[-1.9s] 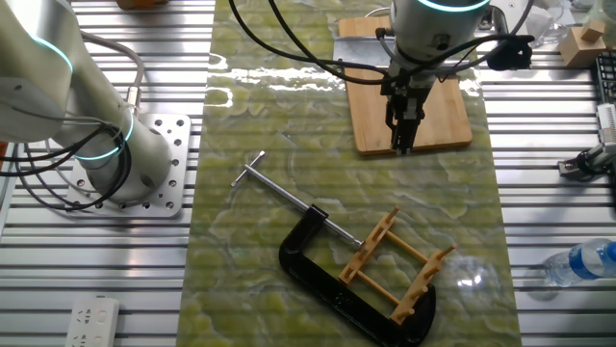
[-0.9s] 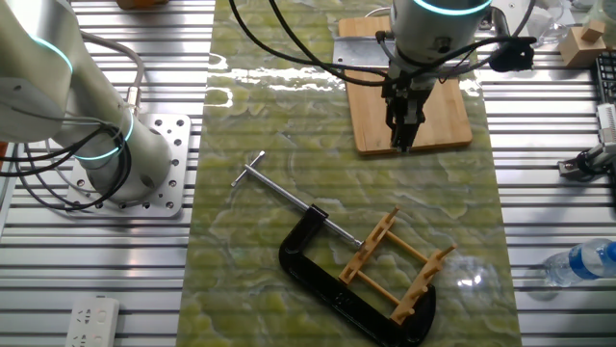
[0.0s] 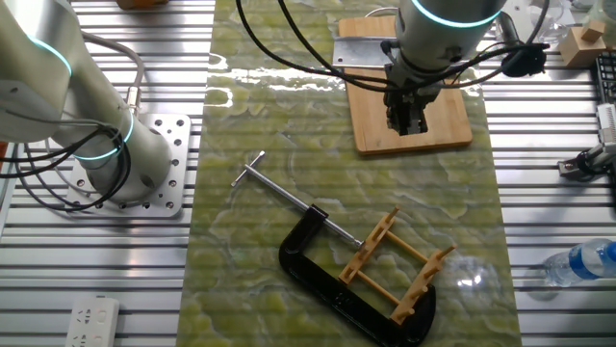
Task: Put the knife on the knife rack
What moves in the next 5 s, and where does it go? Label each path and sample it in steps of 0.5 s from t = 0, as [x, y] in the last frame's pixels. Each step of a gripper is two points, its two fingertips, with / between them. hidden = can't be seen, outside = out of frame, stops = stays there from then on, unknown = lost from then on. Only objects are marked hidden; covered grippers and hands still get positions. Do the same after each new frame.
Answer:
gripper: [393, 125]/[394, 126] [394, 125]/[394, 125] [393, 122]/[393, 122] [392, 117]/[392, 117] [387, 108]/[387, 108] [380, 100]/[380, 100] [378, 101]/[378, 101] [374, 103]/[374, 103] [370, 106]/[370, 106] [365, 108]/[365, 108] [363, 109]/[363, 109]

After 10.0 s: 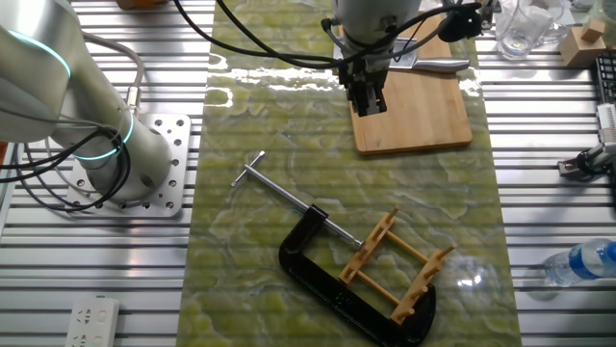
gripper: [360, 108]/[360, 108] [360, 108]/[360, 108] [360, 108]/[360, 108] [359, 108]/[359, 108] [361, 103]/[361, 103] [366, 108]/[366, 108] [367, 114]/[367, 114] stops

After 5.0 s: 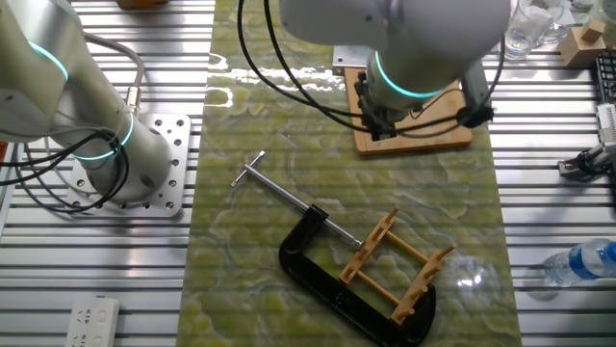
gripper: [367, 118]/[367, 118] [367, 113]/[367, 113] [368, 85]/[368, 89] [376, 63]/[375, 73] [374, 63]/[374, 73] [374, 64]/[375, 73] [375, 64]/[375, 73] [374, 58]/[375, 75] [375, 51]/[375, 70] [376, 46]/[375, 64] [375, 46]/[375, 64]

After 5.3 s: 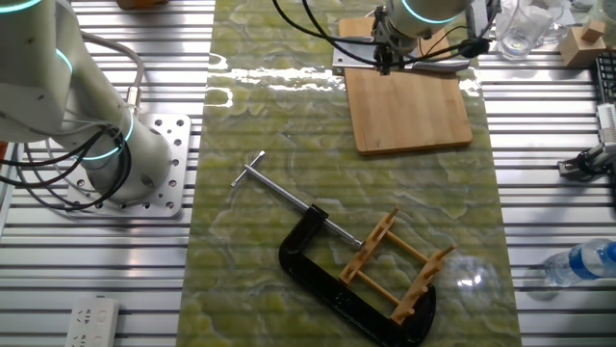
gripper: [374, 46]/[376, 65] [373, 46]/[376, 65] [377, 47]/[378, 65] [396, 49]/[397, 67] [410, 49]/[411, 67] [414, 50]/[415, 68] [415, 51]/[417, 68] [417, 54]/[417, 63] [417, 53]/[418, 62] [420, 52]/[421, 60] [422, 52]/[423, 60]

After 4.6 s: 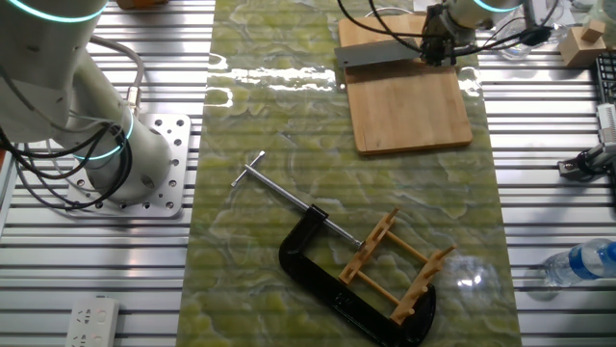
gripper: [421, 51]/[422, 59] [422, 52]/[423, 59] [428, 51]/[428, 51] [429, 46]/[432, 59] [428, 40]/[434, 65] [427, 40]/[434, 65] [427, 40]/[435, 65] [426, 41]/[435, 65] [427, 41]/[435, 65] [426, 41]/[433, 66] [423, 44]/[431, 68]

